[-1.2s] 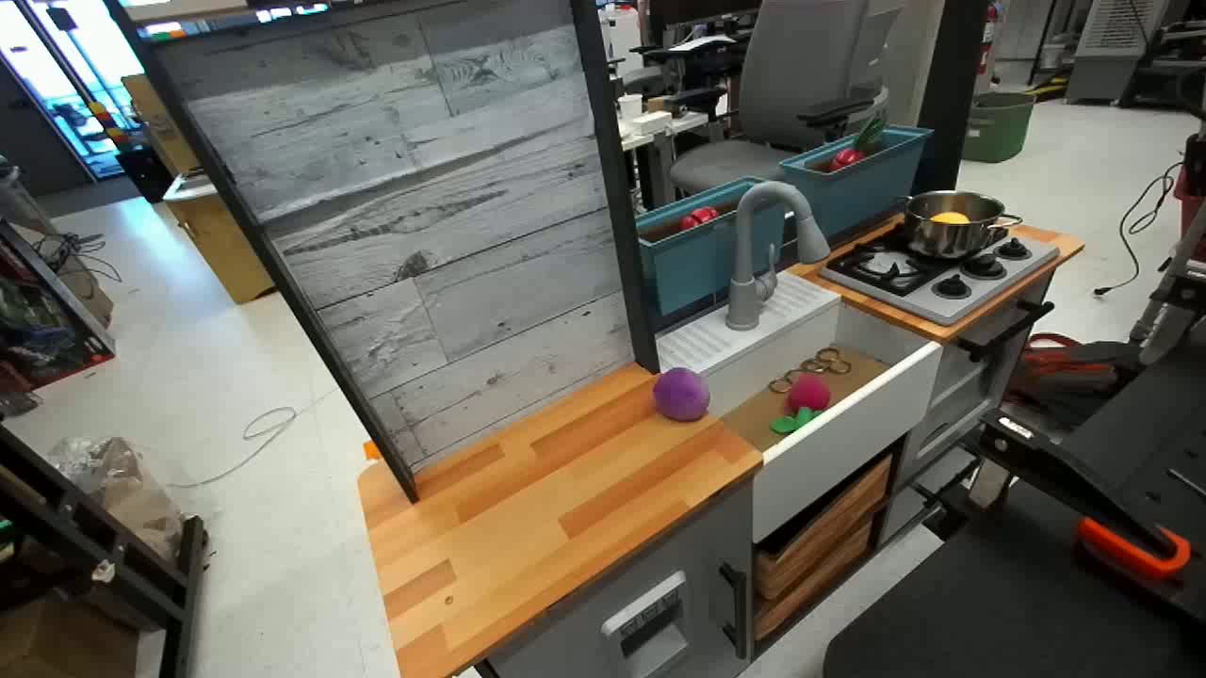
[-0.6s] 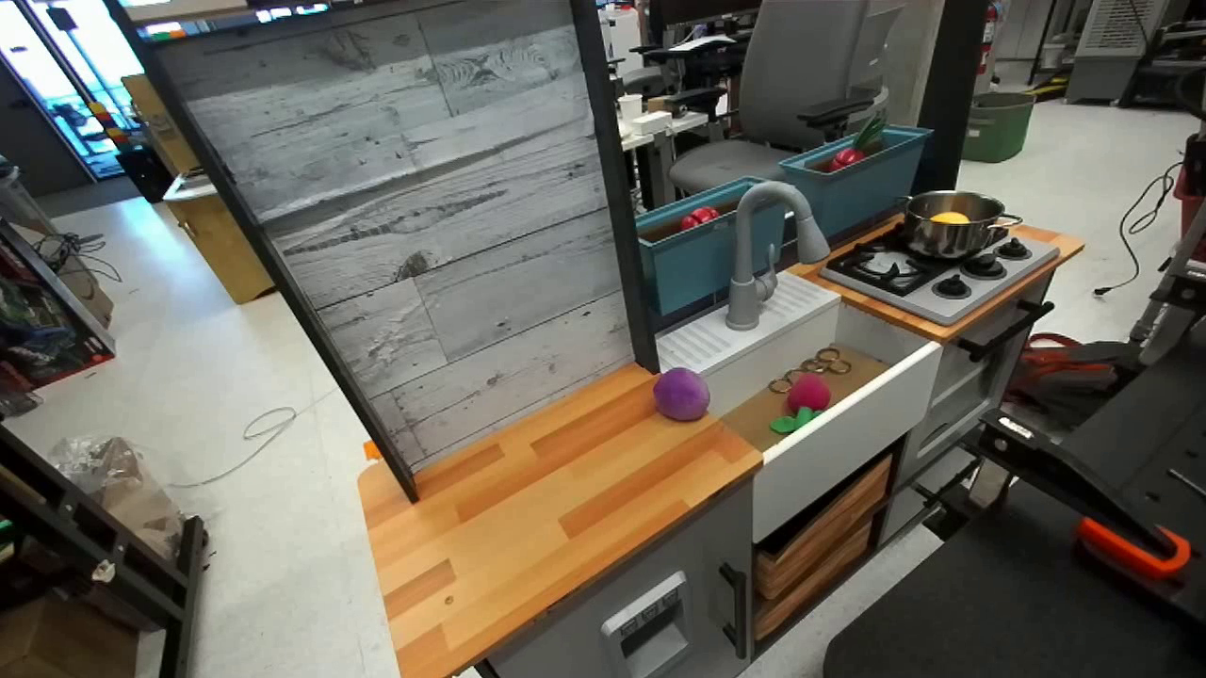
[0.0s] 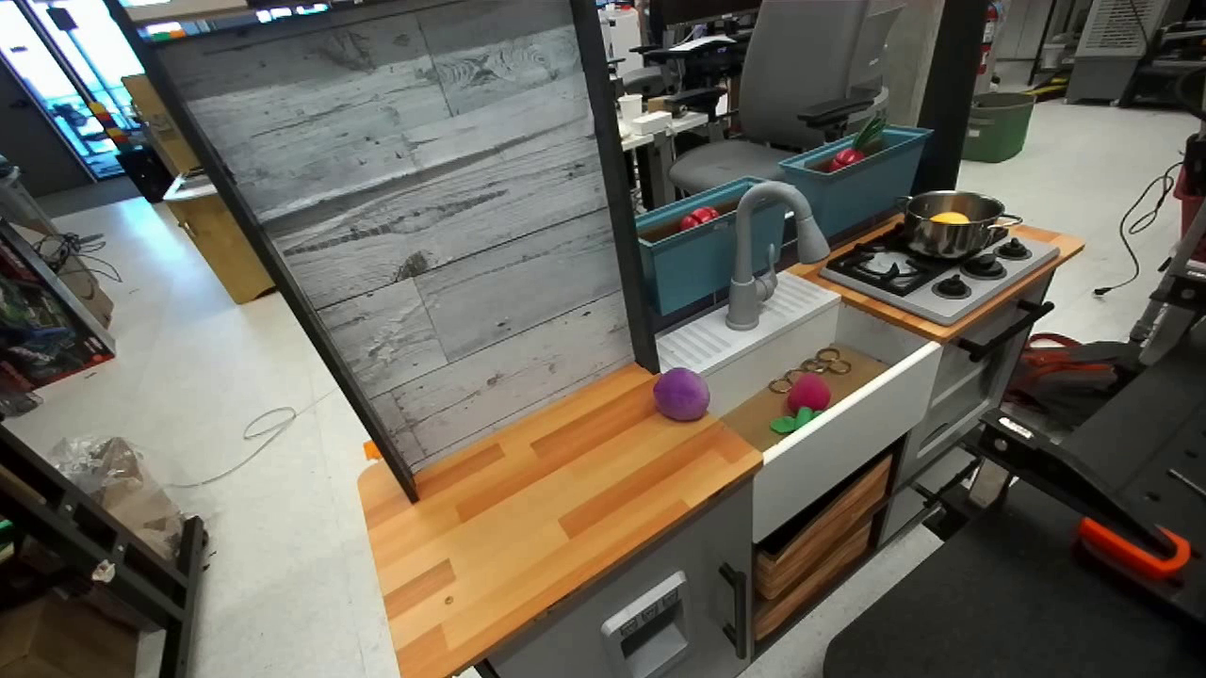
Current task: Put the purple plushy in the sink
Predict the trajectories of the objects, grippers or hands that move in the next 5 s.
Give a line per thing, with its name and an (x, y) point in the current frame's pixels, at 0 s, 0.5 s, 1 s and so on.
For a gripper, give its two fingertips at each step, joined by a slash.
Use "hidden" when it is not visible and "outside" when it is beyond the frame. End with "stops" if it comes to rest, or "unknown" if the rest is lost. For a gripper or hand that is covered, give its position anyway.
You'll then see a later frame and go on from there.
purple plush ball: (680, 394) (680, 394) (680, 394) (680, 394) (680, 394) (686, 392) (691, 394) (720, 388) (760, 391) (802, 397) (791, 403)
gripper: outside (916, 86)/(824, 124) (825, 228)/(751, 265) (757, 298)/(694, 333) (721, 341)/(665, 376) (716, 356)/(663, 391) (703, 389)/(676, 406) (716, 389)/(701, 397) (791, 381)/(776, 389) (814, 400)/(799, 407) (808, 396)/(781, 409)

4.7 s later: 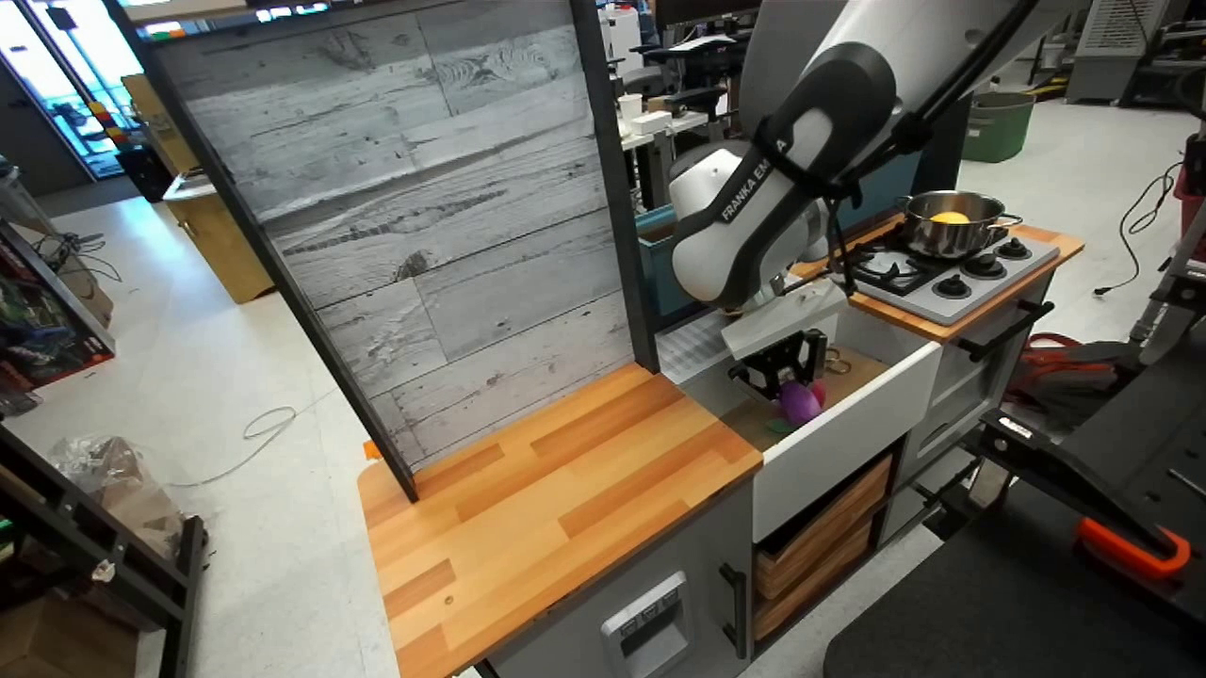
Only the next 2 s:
purple plush ball: (797, 403) (783, 403) (744, 401) (736, 407) (731, 411)
gripper: (808, 404)/(794, 411) (811, 392)/(769, 412) (797, 382)/(739, 408) (776, 366)/(714, 393) (784, 345)/(716, 372)

